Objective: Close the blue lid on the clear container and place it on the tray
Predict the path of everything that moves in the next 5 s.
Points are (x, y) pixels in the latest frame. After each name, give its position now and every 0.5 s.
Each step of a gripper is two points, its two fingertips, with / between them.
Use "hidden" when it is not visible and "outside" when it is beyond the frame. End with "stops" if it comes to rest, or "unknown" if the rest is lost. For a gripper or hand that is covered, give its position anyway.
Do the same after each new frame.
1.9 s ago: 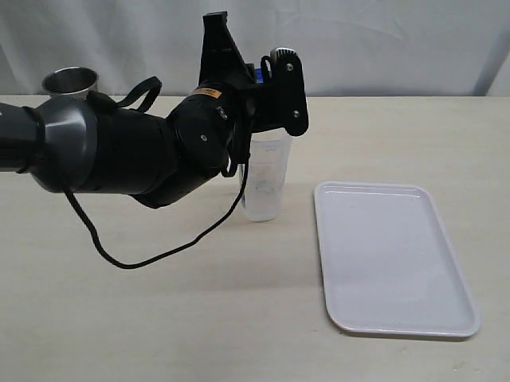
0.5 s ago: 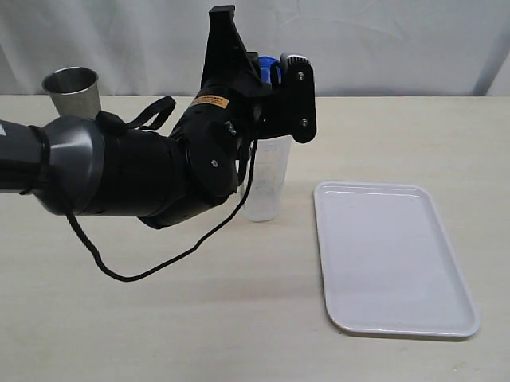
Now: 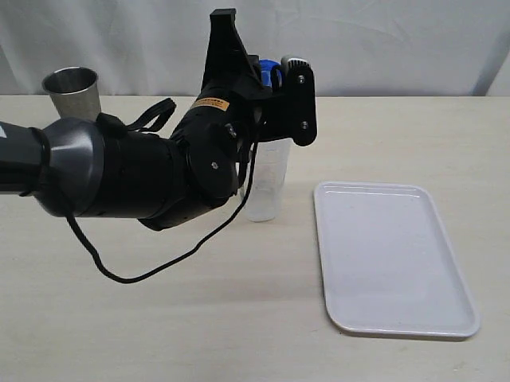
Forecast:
blue lid: (259, 80) (260, 86) (258, 95) (260, 95) (261, 89) (261, 82) (275, 81) (273, 85) (270, 89) (271, 98) (268, 105)
robot's left gripper: (253, 60)/(255, 67) (259, 62)/(260, 69) (251, 76)/(252, 83) (253, 80)/(253, 88) (247, 69)/(248, 76) (250, 64)/(250, 71) (267, 66)/(268, 73) (268, 75)/(268, 82) (262, 79)/(263, 87) (271, 94)/(272, 102) (266, 106)/(267, 113)

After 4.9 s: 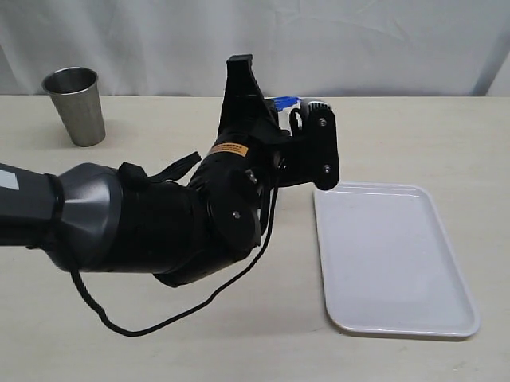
blue lid: (267, 104) (271, 110) (277, 117) (270, 114) (267, 115) (265, 120) stops
robot's left gripper: (267, 104)/(268, 111) (273, 119)/(275, 126) (280, 134)/(281, 141) (271, 140)/(272, 147) (268, 131)/(276, 164) (260, 122)/(271, 162) (276, 88)/(302, 132) (260, 75)/(263, 77) (275, 94)/(277, 96) (275, 116)/(277, 118) (277, 112)/(278, 113)

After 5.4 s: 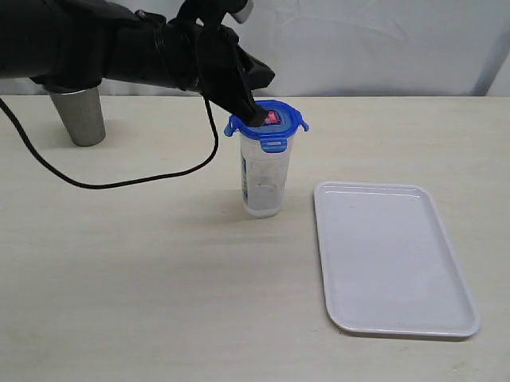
robot's left gripper: (271, 74)/(272, 76) (254, 83)/(256, 85) (181, 24)/(186, 28) (150, 103)/(175, 125) (26, 93)/(35, 97) (70, 31)/(78, 32) (93, 103)/(99, 105) (121, 150)/(155, 185) (180, 149)/(212, 196) (221, 155)/(246, 202) (239, 152)/(263, 202)

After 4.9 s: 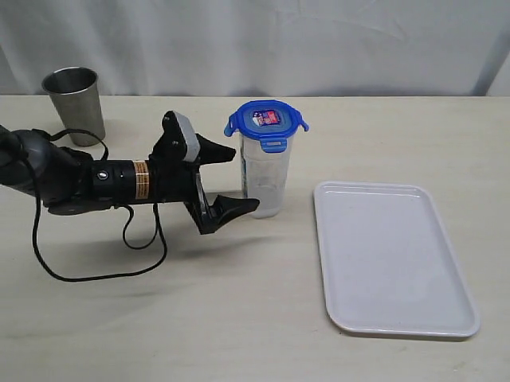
blue lid: (266, 121) (266, 121) (270, 123) (270, 119) (270, 119) (271, 119) (262, 118) (232, 125) (209, 136) (209, 141) (209, 147)
clear container: (265, 169) (265, 169) (268, 169) (268, 167) (268, 167) (268, 167) (260, 166) (239, 173) (222, 183) (218, 189) (214, 195)
robot's left gripper: (234, 156)/(258, 205) (251, 146)/(279, 193) (253, 142)/(287, 186) (254, 137)/(290, 181) (258, 136)/(292, 181) (259, 146)/(286, 180) (253, 146)/(279, 178) (239, 153)/(257, 187) (206, 164)/(224, 199) (206, 172)/(221, 210) (206, 174)/(220, 213)

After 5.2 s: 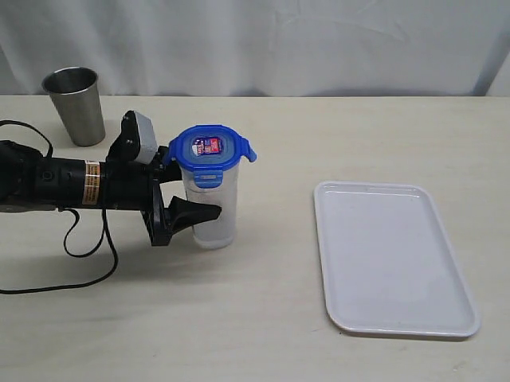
blue lid: (209, 149) (209, 149) (209, 150) (210, 150) (210, 150) (209, 150) (207, 150) (204, 148) (201, 147) (192, 150) (193, 151)
clear container: (212, 197) (212, 197) (211, 198) (212, 198) (212, 198) (212, 198) (211, 198) (209, 196) (207, 196) (201, 196) (200, 197)
robot's right gripper: outside outside outside (452, 96)/(481, 100) (281, 91)/(307, 94) (231, 135)/(258, 140) (222, 150)/(250, 156) (213, 153)/(238, 160) (210, 160)/(233, 169) (203, 165)/(219, 172) (202, 170)/(221, 178)

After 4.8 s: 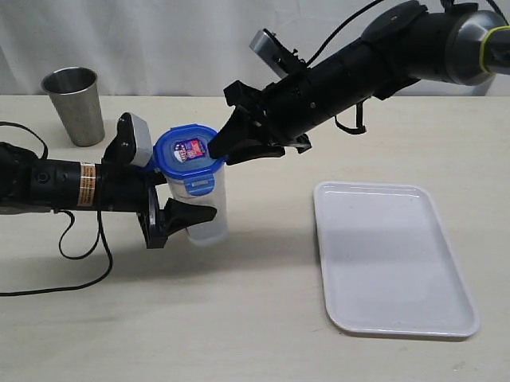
blue lid: (190, 152) (197, 149) (204, 147) (207, 146) (205, 147) (200, 148) (192, 145) (186, 144) (186, 139) (191, 149) (199, 175)
clear container: (200, 197) (201, 197) (201, 197) (202, 197) (201, 198) (198, 196) (193, 193) (190, 190) stops
robot's left gripper: (204, 176)/(217, 215) (203, 176)/(217, 215) (205, 177)/(219, 215) (205, 176)/(219, 216) (206, 175)/(219, 214) (205, 174)/(219, 212) (200, 171)/(216, 207) (196, 169)/(213, 204) (193, 166)/(212, 198) (195, 164)/(212, 201) (210, 169)/(214, 220)
robot's right gripper: (201, 167)/(216, 175) (209, 159)/(240, 164) (217, 130)/(240, 120) (218, 185)/(218, 152) (216, 189)/(215, 158) (213, 192)/(211, 160) (206, 193)/(202, 166) (197, 191)/(192, 164) (194, 184)/(190, 159) (195, 194)/(196, 154) (202, 169)/(207, 125)

